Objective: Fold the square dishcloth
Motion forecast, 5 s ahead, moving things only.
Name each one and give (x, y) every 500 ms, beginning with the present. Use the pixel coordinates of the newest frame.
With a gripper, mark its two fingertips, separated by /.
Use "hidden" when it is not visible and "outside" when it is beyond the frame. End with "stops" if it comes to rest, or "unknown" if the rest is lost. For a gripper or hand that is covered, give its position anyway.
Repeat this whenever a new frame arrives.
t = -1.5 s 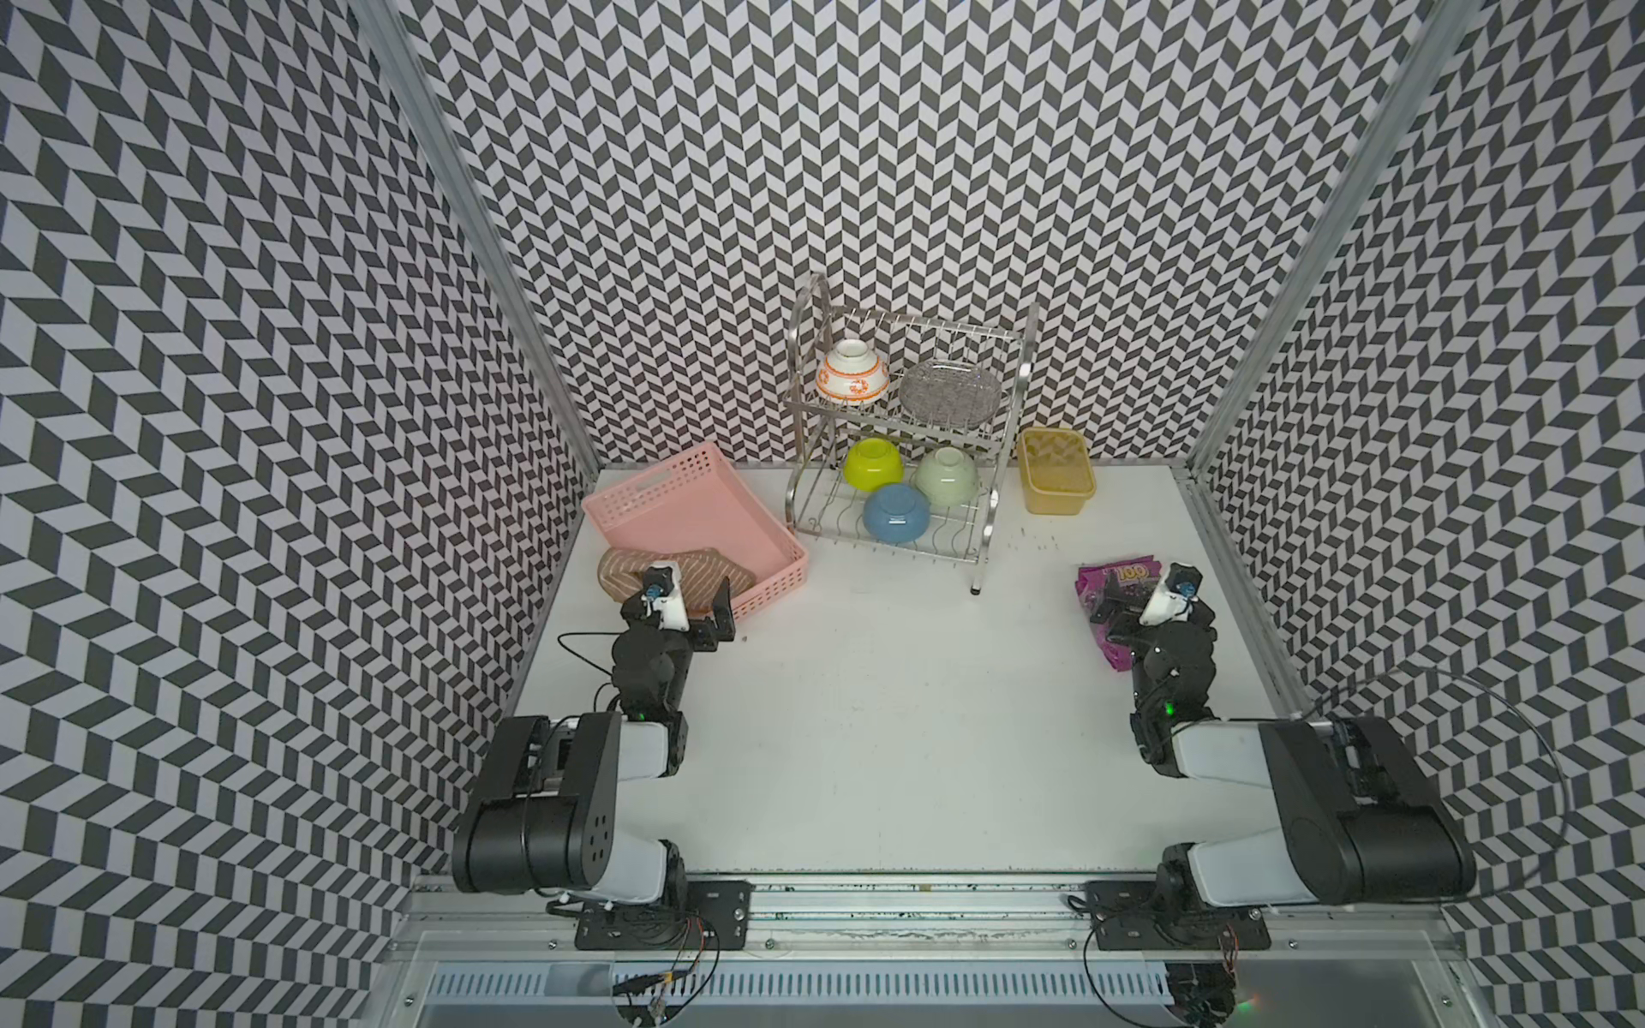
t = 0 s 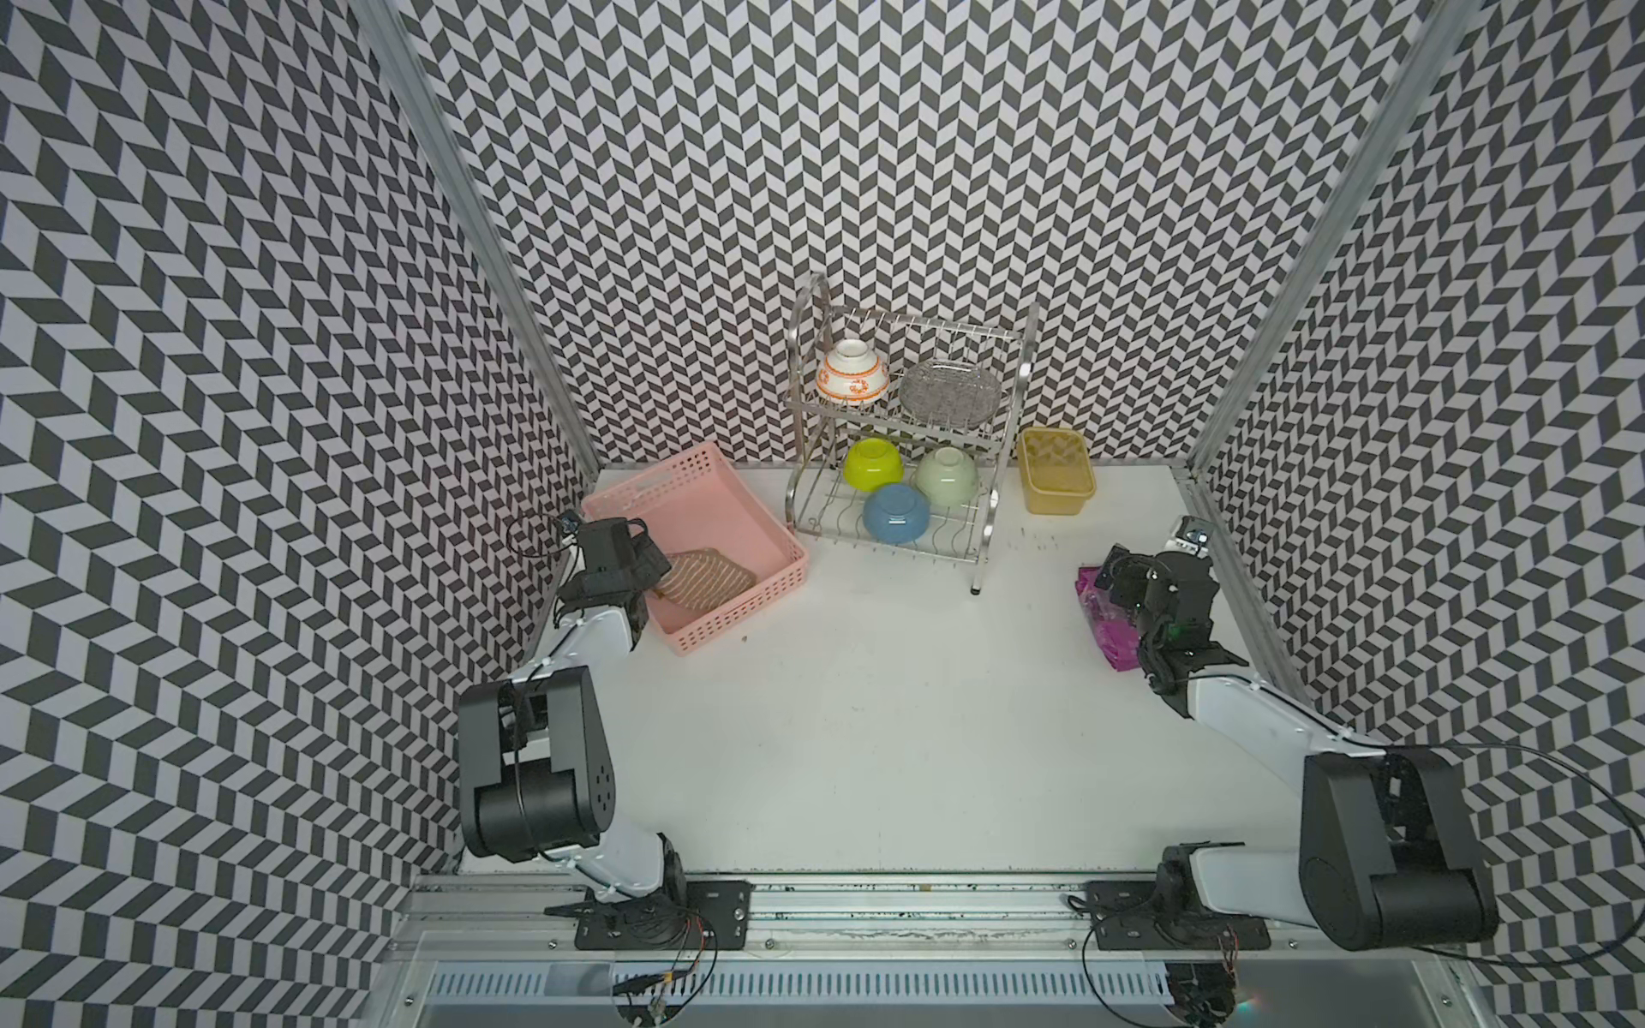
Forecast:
brown striped dishcloth: (684, 581) (682, 581) (681, 580) (707, 566) (794, 547) (908, 575) (958, 632) (930, 668) stops
robot's left gripper: (585, 587)/(640, 549) (599, 579)/(623, 562) (608, 561)/(615, 556) (642, 517)/(645, 516) (770, 474)/(773, 473) (925, 491)/(929, 491) (895, 634)/(901, 633) (833, 645)/(874, 643) (835, 699)/(867, 703) (851, 698)/(874, 702) (853, 690)/(876, 693)
robot's right gripper: (1116, 547)/(1181, 571) (1110, 549)/(1174, 571) (1107, 548)/(1172, 570) (1108, 549)/(1172, 570) (1116, 549)/(1181, 573) (1119, 540)/(1183, 567) (1074, 554)/(1134, 577) (988, 630)/(1041, 637) (990, 690)/(1027, 703) (977, 712)/(1008, 727) (962, 716)/(990, 730)

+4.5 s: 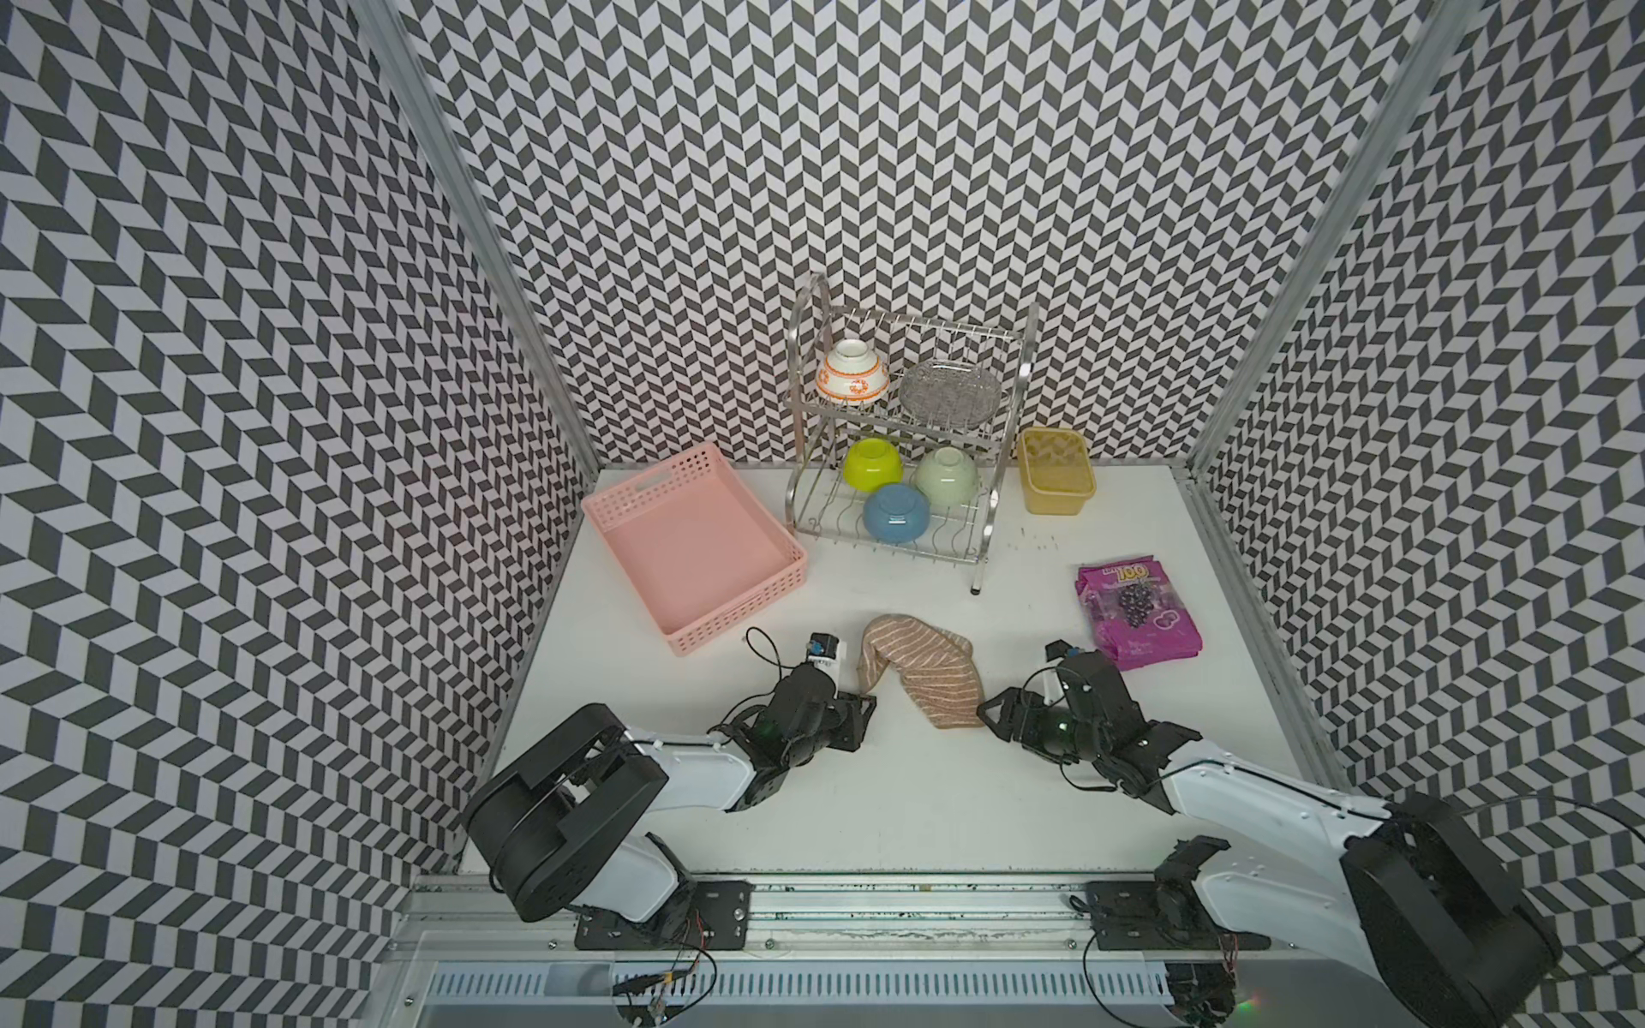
brown striped dishcloth: (925, 668) (924, 667) (928, 658) (941, 639) (947, 631) (944, 642) (941, 650) stops
robot's left gripper: (851, 698)/(874, 702) (853, 690)/(876, 693) (862, 687)/(864, 687) (853, 630)/(856, 630) (842, 643)/(845, 644) (865, 680)/(867, 680) (847, 684)/(869, 685) (829, 607)/(874, 609) (861, 581)/(897, 589) (879, 591)/(903, 599) (896, 599)/(899, 599)
robot's right gripper: (977, 712)/(1008, 727) (962, 716)/(990, 730) (969, 714)/(975, 717) (1010, 641)/(1014, 642) (1054, 610)/(1057, 610) (1004, 583)/(1020, 583) (988, 586)/(1024, 587) (1018, 619)/(1050, 626) (1022, 620)/(1050, 627) (1020, 621)/(1047, 628) (1015, 636)/(1040, 643)

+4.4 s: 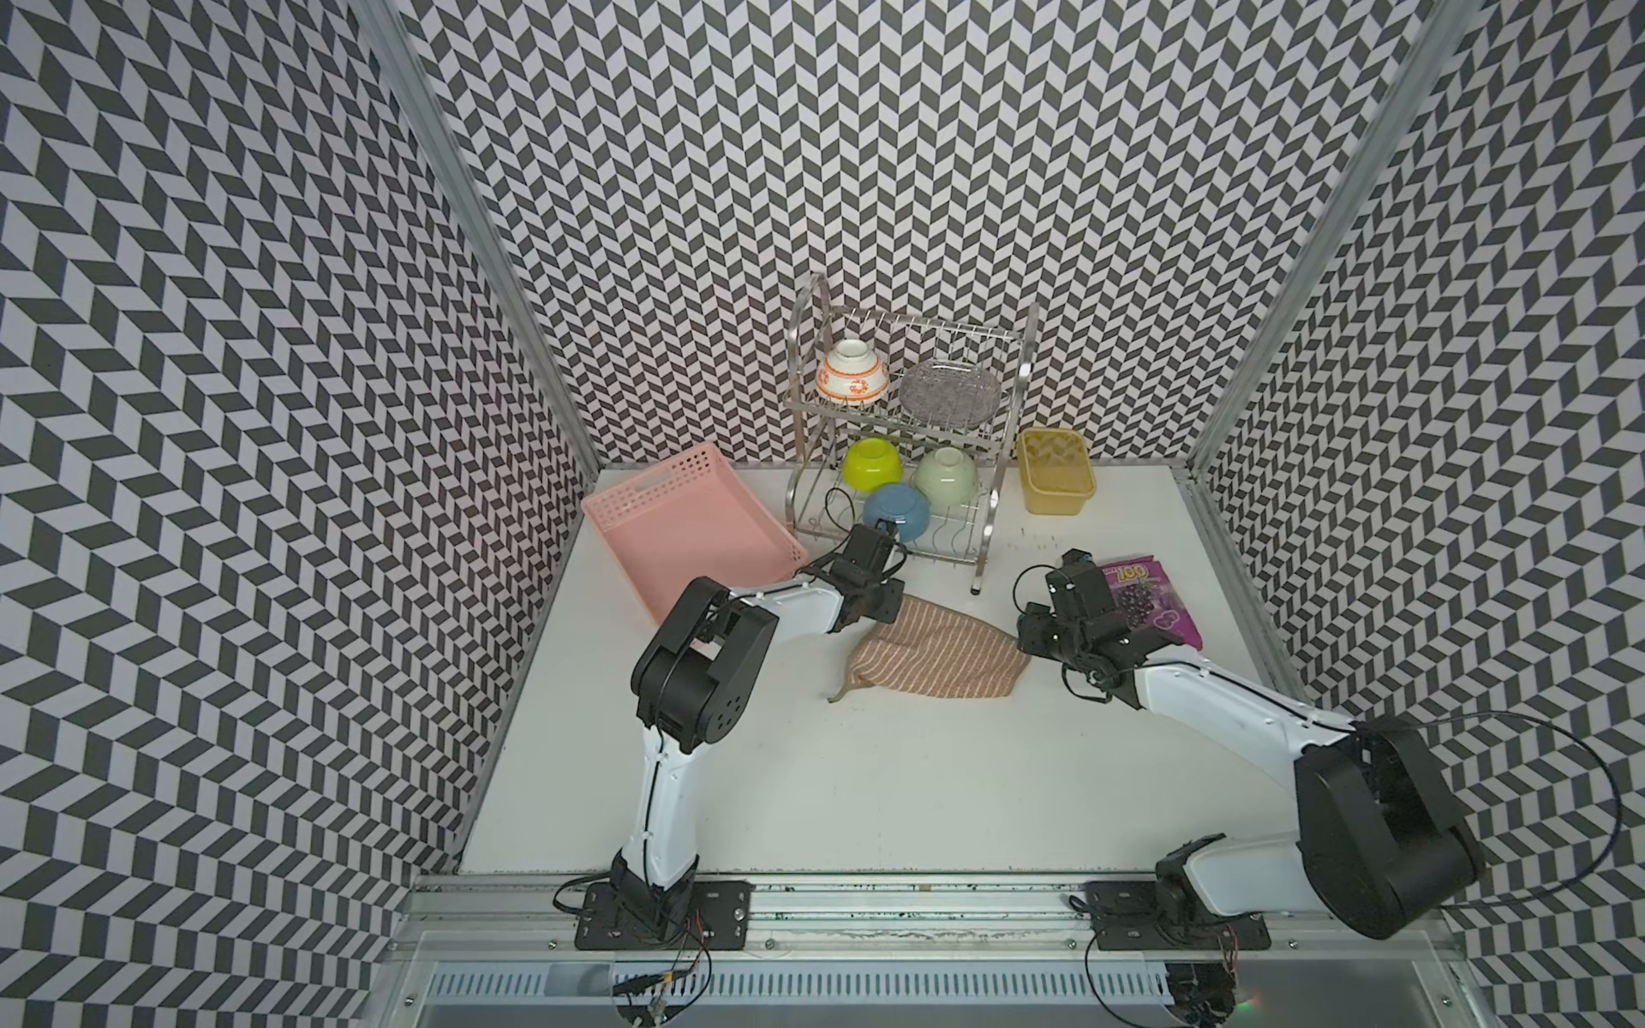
brown striped dishcloth: (941, 650) (939, 654) (937, 657) (936, 660) (932, 612) (929, 564) (925, 585) (928, 661) (929, 686) stops
robot's left gripper: (874, 589)/(901, 597) (896, 599)/(898, 599) (895, 600)/(897, 601) (888, 608)/(890, 609) (876, 563)/(878, 563) (852, 513)/(855, 514) (843, 555)/(845, 555) (844, 682)/(851, 684) (826, 705)/(852, 712) (801, 652)/(862, 648) (823, 601)/(871, 596)
robot's right gripper: (1020, 620)/(1048, 627) (1016, 632)/(1041, 638) (1016, 650)/(1041, 657) (1023, 648)/(1025, 649) (1029, 591)/(1031, 591) (1036, 512)/(1038, 512) (1013, 561)/(1015, 561) (1013, 663)/(1015, 663) (1016, 716)/(1029, 720) (1014, 658)/(1039, 665) (1015, 628)/(1040, 635)

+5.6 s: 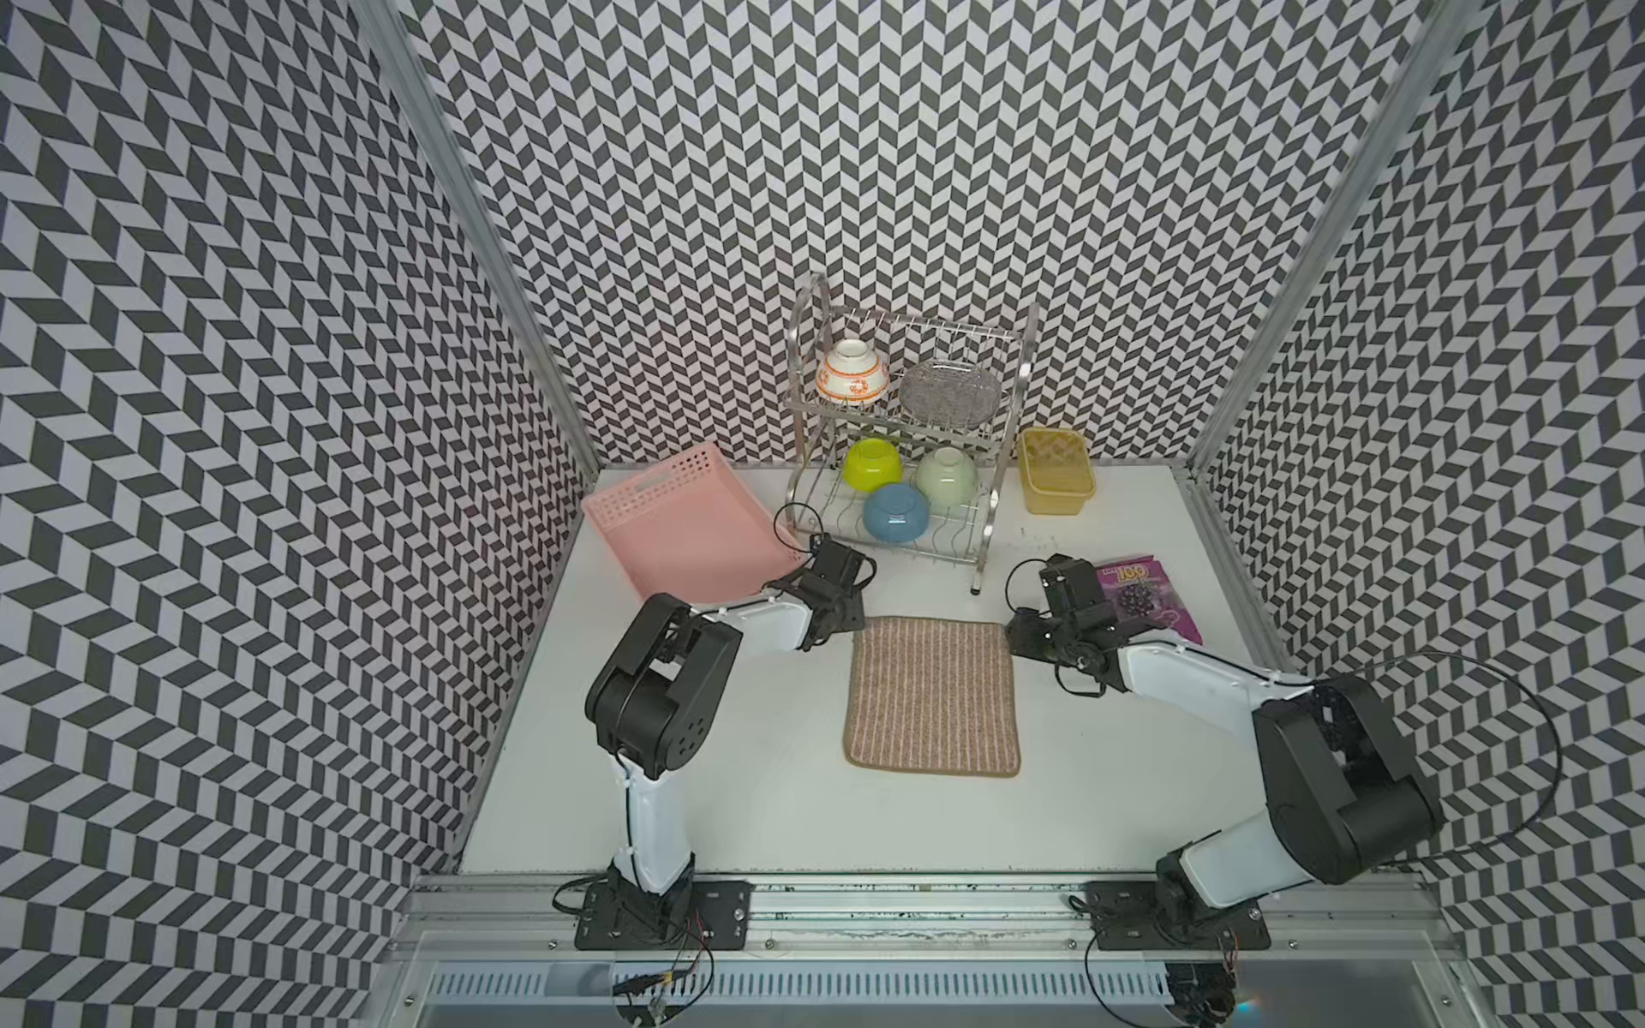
brown striped dishcloth: (933, 696) (933, 696) (933, 696) (934, 696) (936, 696) (931, 679) (926, 676) (923, 694) (917, 670) (917, 668) (921, 681)
robot's left gripper: (823, 610)/(856, 606) (842, 604)/(851, 603) (846, 604)/(848, 604) (845, 606)/(848, 605) (844, 608)/(846, 607) (836, 590)/(838, 590) (821, 599)/(823, 599) (814, 624)/(816, 623) (814, 588)/(816, 587) (815, 613)/(817, 613) (818, 627)/(821, 627)
robot's right gripper: (1008, 629)/(1033, 635) (1006, 630)/(1029, 636) (991, 613)/(1011, 617) (988, 622)/(1008, 627) (996, 624)/(1000, 625) (992, 602)/(994, 602) (991, 605)/(993, 605) (996, 619)/(997, 619) (981, 577)/(983, 578) (982, 596)/(984, 596) (992, 617)/(994, 617)

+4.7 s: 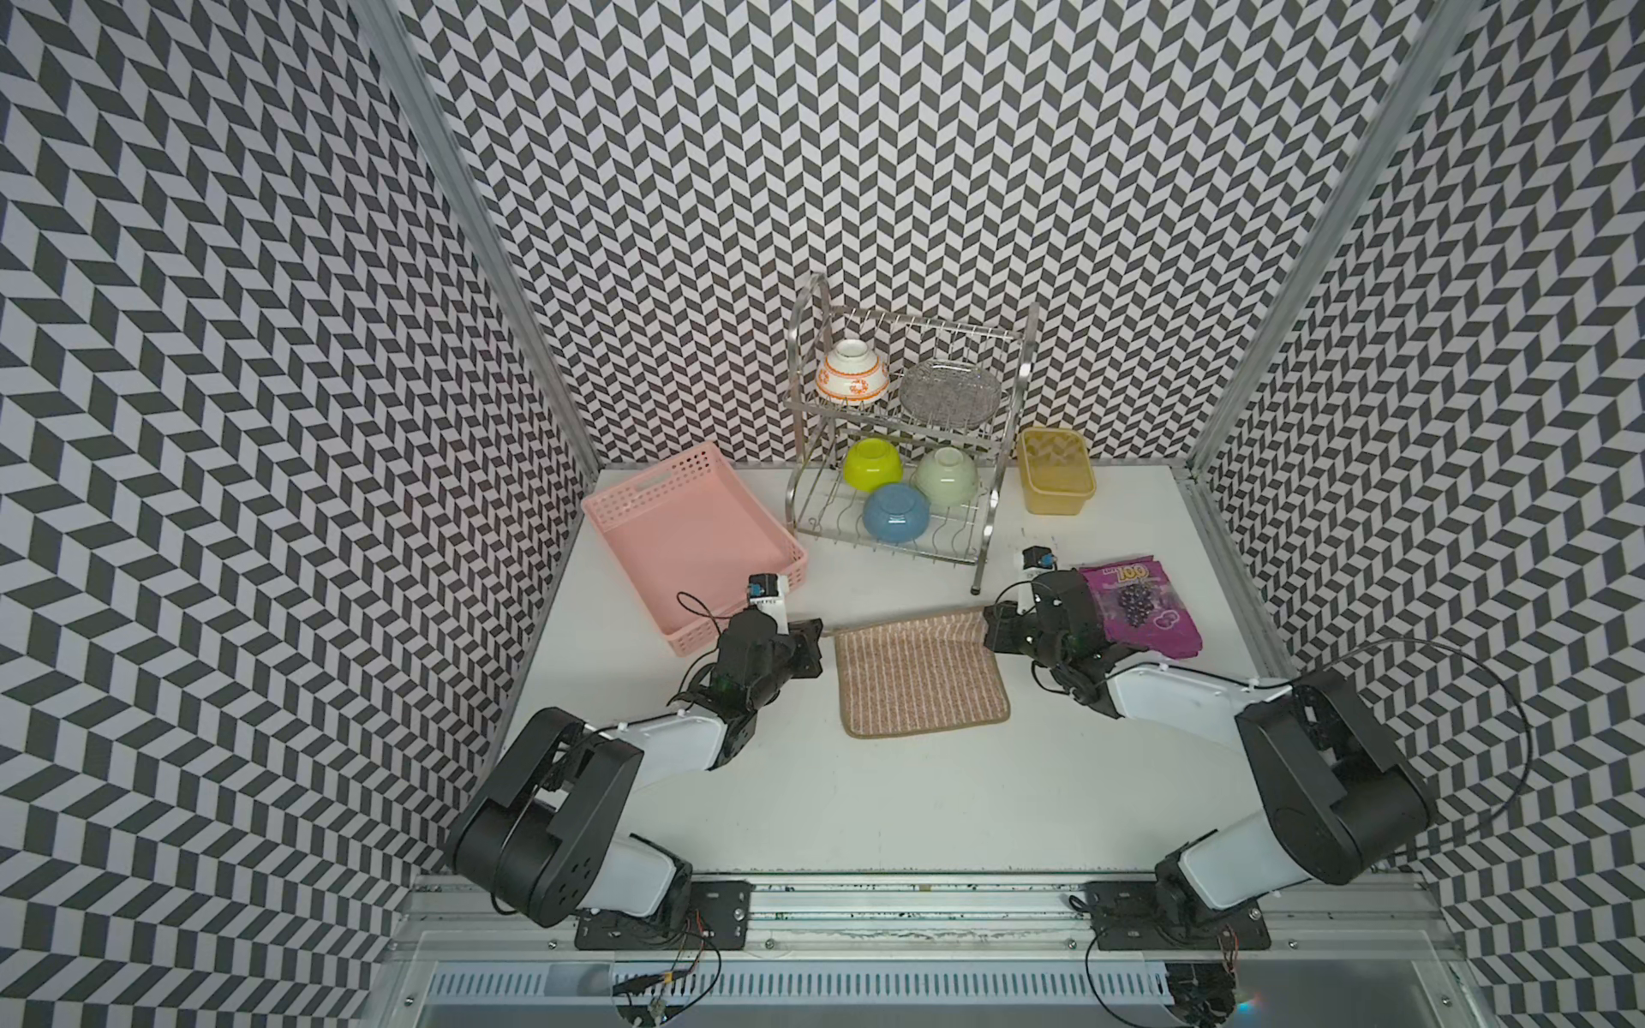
brown striped dishcloth: (918, 676) (924, 684) (930, 699) (929, 707) (928, 714) (919, 705) (910, 695) stops
robot's left gripper: (816, 623)/(818, 623) (821, 637)/(824, 637) (831, 660)/(833, 660) (825, 705)/(827, 705) (825, 724)/(840, 721) (816, 729)/(844, 725) (821, 717)/(831, 715) (802, 701)/(826, 696) (791, 685)/(822, 681) (794, 692)/(823, 689) (806, 703)/(818, 701)
robot's right gripper: (987, 610)/(989, 610) (995, 618)/(997, 618) (1003, 638)/(1004, 639) (1006, 699)/(1020, 701) (1008, 731)/(1026, 737) (1002, 739)/(1018, 745) (988, 711)/(999, 715) (982, 672)/(999, 677) (986, 709)/(1000, 714) (975, 716)/(986, 721) (973, 719)/(983, 723)

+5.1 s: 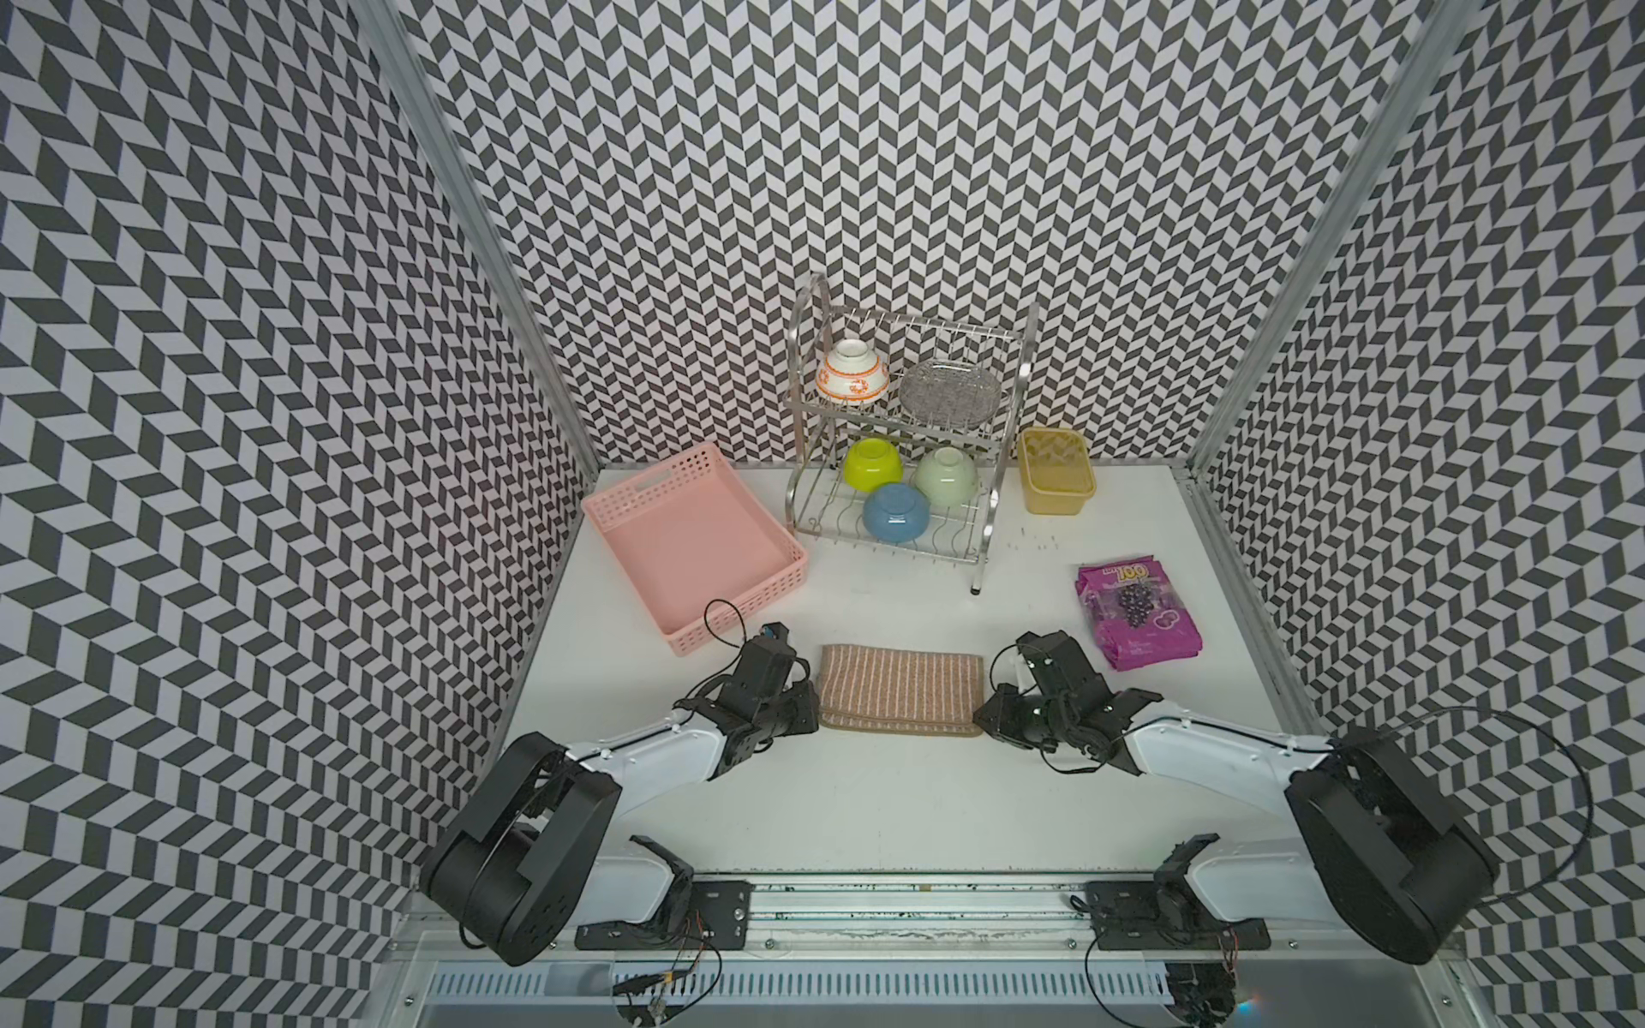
robot's right gripper: (973, 720)/(981, 723) (969, 717)/(980, 722) (974, 701)/(975, 702) (978, 689)/(987, 692) (974, 689)/(987, 693) (973, 690)/(987, 694) (973, 684)/(985, 687) (974, 677)/(983, 679) stops

